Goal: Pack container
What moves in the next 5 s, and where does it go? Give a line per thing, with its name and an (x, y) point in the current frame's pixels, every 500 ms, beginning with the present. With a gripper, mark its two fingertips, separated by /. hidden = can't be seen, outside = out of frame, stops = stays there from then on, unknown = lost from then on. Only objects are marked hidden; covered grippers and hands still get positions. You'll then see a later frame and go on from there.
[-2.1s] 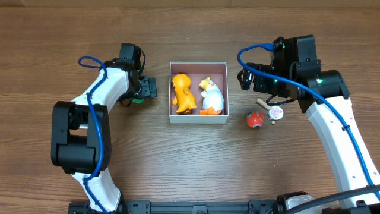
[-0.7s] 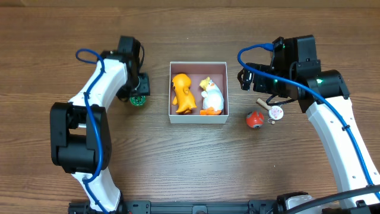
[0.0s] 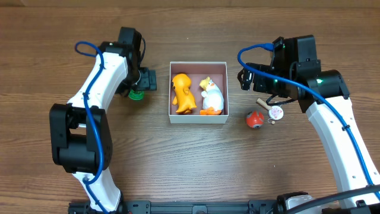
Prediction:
green ridged ball: (137, 93) (137, 93) (137, 93) (140, 94) (139, 92) (138, 79) hidden hidden hidden (196, 76) (196, 76)
robot's left gripper: (126, 90)/(152, 88) (129, 90)/(153, 89) (130, 95)/(152, 93) (132, 98)/(148, 97) (132, 95)/(145, 94) (131, 84)/(144, 83) (154, 62)/(168, 63) (187, 62)/(201, 64) (188, 62)/(210, 66) (176, 60)/(205, 62) (107, 71)/(134, 59)

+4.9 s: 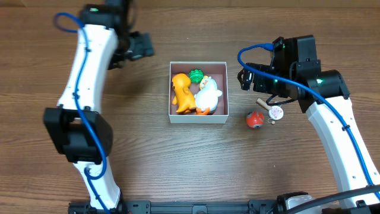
red ball: (255, 119) (255, 119) (255, 119) (255, 119) (255, 119) (255, 119) (255, 119) (255, 119) (255, 119) (252, 119) (245, 119)
robot's left gripper: (120, 65)/(148, 55) (98, 73)/(125, 59) stops
robot's right gripper: (238, 80)/(266, 82) (238, 80)/(266, 82) (238, 80)/(266, 82) (256, 92)/(288, 94) (247, 114)/(276, 117) (245, 111)/(273, 113) (255, 99)/(283, 93) (260, 104)/(286, 96) (256, 113)/(278, 107) (258, 111)/(273, 106) (262, 110)/(269, 108)

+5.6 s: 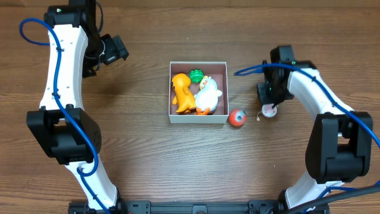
small rattle drum with wooden handle: (268, 107) (248, 101) (209, 108) hidden hidden hidden hidden (190, 109) stops
red ball: (237, 118) (236, 112) (236, 113) hidden hidden hidden hidden hidden hidden (237, 109) (236, 109)
robot's right gripper: (265, 101)/(266, 101) (249, 65)/(250, 64) (191, 104)/(191, 103) (187, 116)/(187, 115) (185, 109)/(185, 108) (188, 99)/(188, 98) (189, 105)/(190, 103) (188, 108)/(189, 103) (188, 107)/(190, 97) (235, 89)/(246, 84) (240, 107)/(252, 105)

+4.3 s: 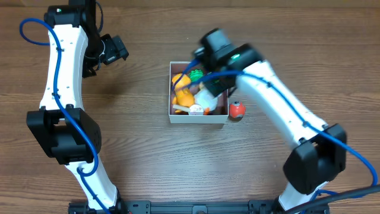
red ball: (237, 109) (237, 109) (235, 109) (232, 111) (231, 113) (230, 115) (235, 116) (248, 84) (195, 85) stops
robot's right gripper: (211, 91)/(220, 83) (244, 95)/(255, 93) (235, 107)/(248, 106) (230, 107)/(247, 107) (229, 112)/(244, 112) (228, 117)/(242, 118) (233, 118)/(233, 118) (252, 84)/(253, 84) (210, 83)/(210, 83) (205, 86)/(217, 76) (226, 70)/(257, 62)

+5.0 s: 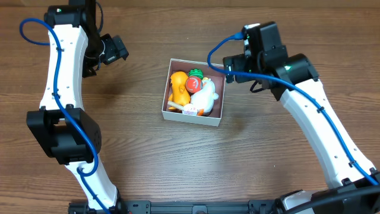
robot's left gripper: (98, 73)/(125, 59) (98, 73)/(125, 59) (98, 73)/(125, 59) (98, 73)/(125, 59) (98, 73)/(125, 59) (98, 73)/(125, 59) (98, 73)/(125, 59) (98, 73)/(125, 59) (98, 73)/(125, 59) (98, 73)/(125, 59) (98, 66)/(127, 51)
robot's right gripper: (226, 70)/(257, 62) (227, 70)/(258, 62) (226, 70)/(257, 62) (258, 86)/(299, 68) (368, 202)/outside (287, 117)/(325, 110) (269, 116)/(302, 109) (265, 118)/(296, 112) (263, 119)/(293, 114) stops

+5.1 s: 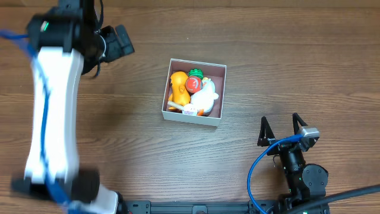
robot's left gripper: (98, 60)/(131, 47) (41, 133)/(87, 135) outside (57, 165)/(94, 166) (89, 120)/(118, 114) (88, 124)/(115, 114) (90, 121)/(119, 113) (90, 119)/(123, 115) stops

